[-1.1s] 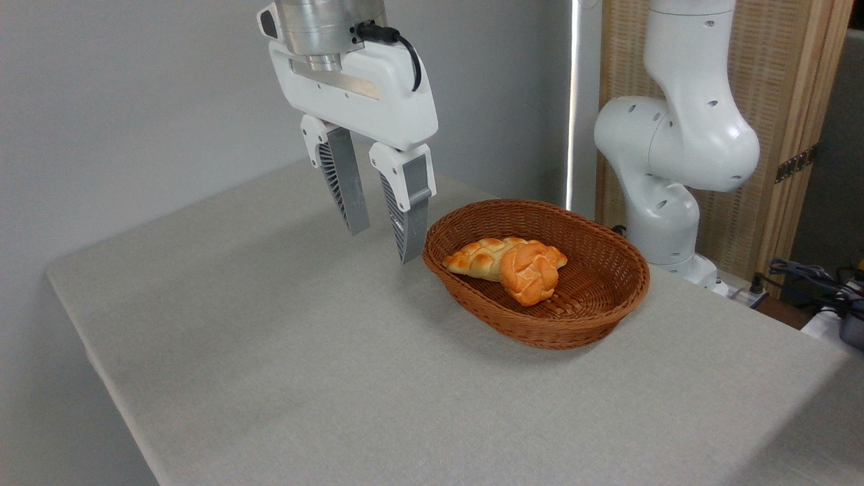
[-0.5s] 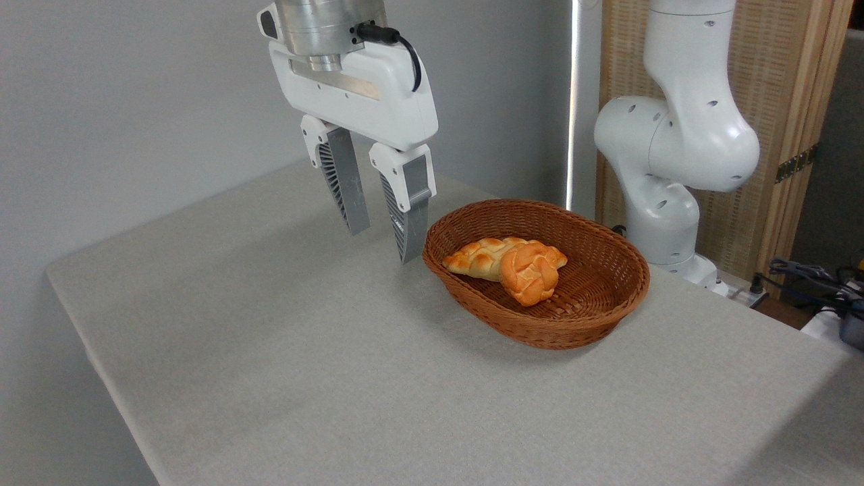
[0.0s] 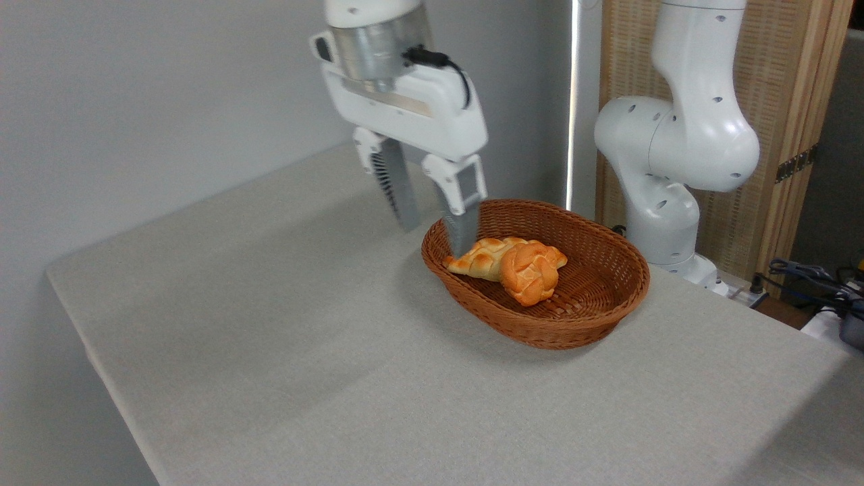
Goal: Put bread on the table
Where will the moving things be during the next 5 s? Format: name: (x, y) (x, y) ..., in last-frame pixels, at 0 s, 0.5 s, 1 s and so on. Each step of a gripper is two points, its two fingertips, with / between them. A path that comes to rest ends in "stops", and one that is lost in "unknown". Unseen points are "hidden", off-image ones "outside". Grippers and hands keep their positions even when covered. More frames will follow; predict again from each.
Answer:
round orange bread roll: (529, 274) (529, 274) (529, 274) (531, 274) (535, 275) (532, 272) (502, 255) (432, 280) (359, 367) (348, 389) (347, 381)
white gripper with gray fingers: (410, 228)/(462, 257) (487, 243)/(529, 266) (509, 259)/(547, 279) (511, 262)/(544, 279) (521, 265)/(533, 272) (519, 259)/(528, 266) (491, 240)/(497, 248) (422, 261)/(425, 272) (352, 339)/(355, 356) (339, 339)/(350, 368) (319, 301)/(347, 330)

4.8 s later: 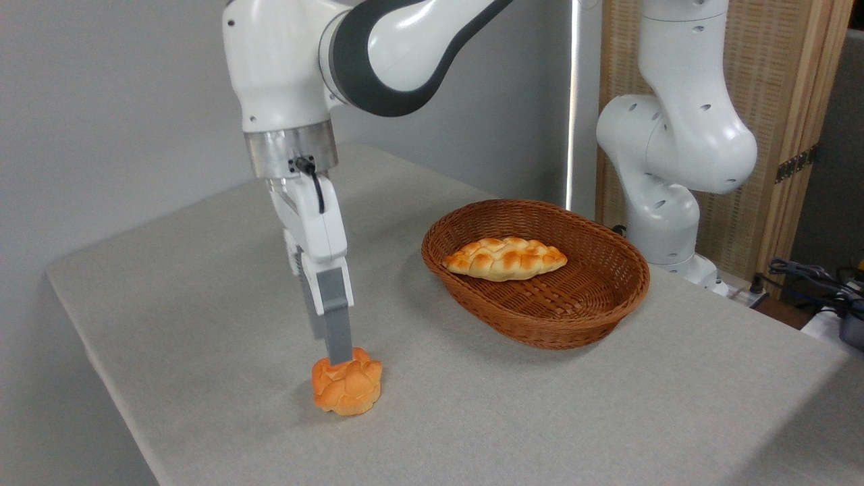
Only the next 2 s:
white gripper with gray fingers: (324, 337)/(342, 363) (312, 247)/(355, 279) (314, 207)/(364, 239) (324, 215)/(374, 245) (329, 217)/(381, 246)

